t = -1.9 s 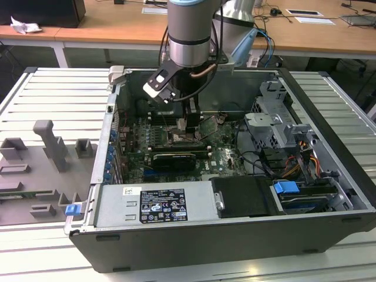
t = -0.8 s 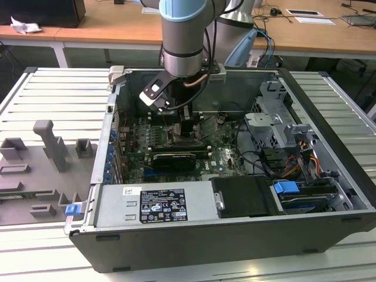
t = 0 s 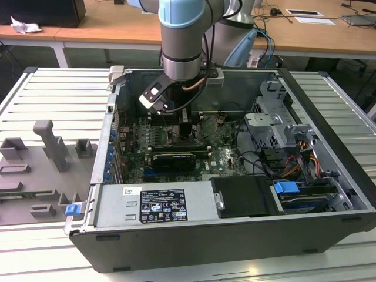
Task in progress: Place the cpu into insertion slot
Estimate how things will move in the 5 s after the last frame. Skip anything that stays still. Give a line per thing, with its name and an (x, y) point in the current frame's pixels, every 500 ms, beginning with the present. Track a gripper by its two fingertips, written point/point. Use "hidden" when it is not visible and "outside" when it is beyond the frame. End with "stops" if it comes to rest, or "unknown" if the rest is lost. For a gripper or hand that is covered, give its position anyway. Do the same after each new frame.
gripper: (184, 140)/(182, 128) (184, 142)/(182, 130) (184, 142)/(182, 130) (184, 143)/(182, 131) (184, 143)/(182, 131) (184, 143)/(182, 131) (184, 143)/(182, 129) (183, 133)/(183, 132) (183, 132)/(183, 132) stops

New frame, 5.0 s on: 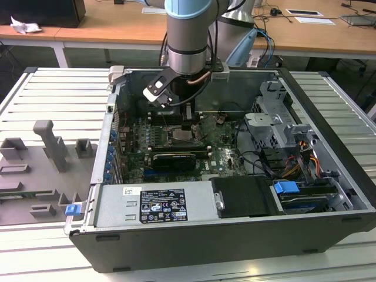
gripper: (186, 131)/(186, 131) (186, 130)/(186, 130) (187, 128)/(187, 128) (189, 128)/(189, 128) (191, 128)/(191, 128) (192, 126)/(192, 126) (192, 124)/(192, 123) (192, 122)/(192, 122) (192, 122)/(192, 121) stops

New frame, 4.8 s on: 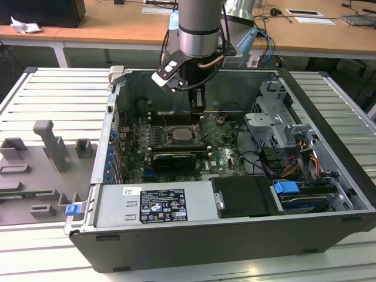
gripper: (195, 121)/(195, 121) (195, 119)/(195, 119) (195, 118)/(195, 118) (197, 118)/(197, 118) (198, 117)/(198, 117) (201, 117)/(201, 117) (203, 117)/(203, 117) (206, 117)/(206, 117) (209, 117)/(208, 117) stops

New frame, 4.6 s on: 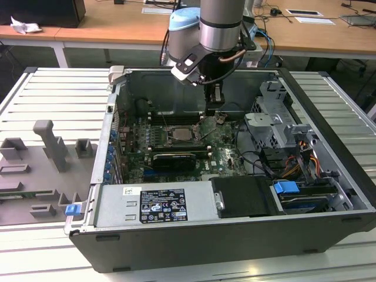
gripper: (210, 117)/(210, 117) (211, 117)/(211, 117) (214, 117)/(214, 117) (216, 118)/(216, 118) (216, 119)/(216, 119) (217, 120)/(217, 120) (218, 121)/(218, 121) (219, 121)/(219, 121) (223, 121)/(223, 121) (222, 122)/(222, 122) (219, 123)/(219, 123)

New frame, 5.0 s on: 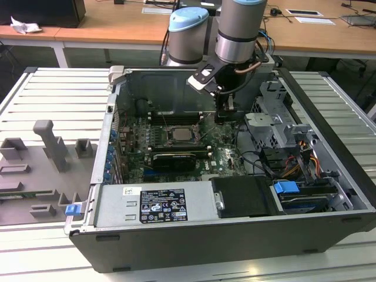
gripper: (219, 123)/(219, 123) (217, 123)/(217, 123) (216, 123)/(216, 123) (215, 124)/(215, 123) (214, 124)/(214, 124) stops

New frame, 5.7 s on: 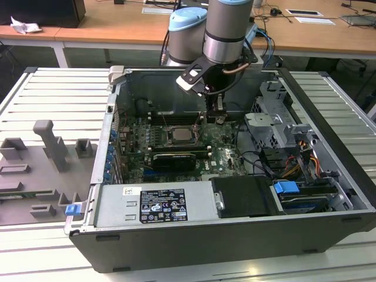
metal CPU socket load plate: (200, 124) (199, 124) (198, 124) (198, 123) (198, 123) (197, 123) (197, 123) (196, 123) (195, 125) (191, 128) (187, 131)
gripper: (210, 124)/(210, 124) (208, 124)/(208, 124) (208, 124)/(208, 124) (207, 124)/(207, 124) (207, 124)/(207, 124) (206, 124)/(206, 124) (205, 124)/(205, 124) (204, 124)/(204, 124) stops

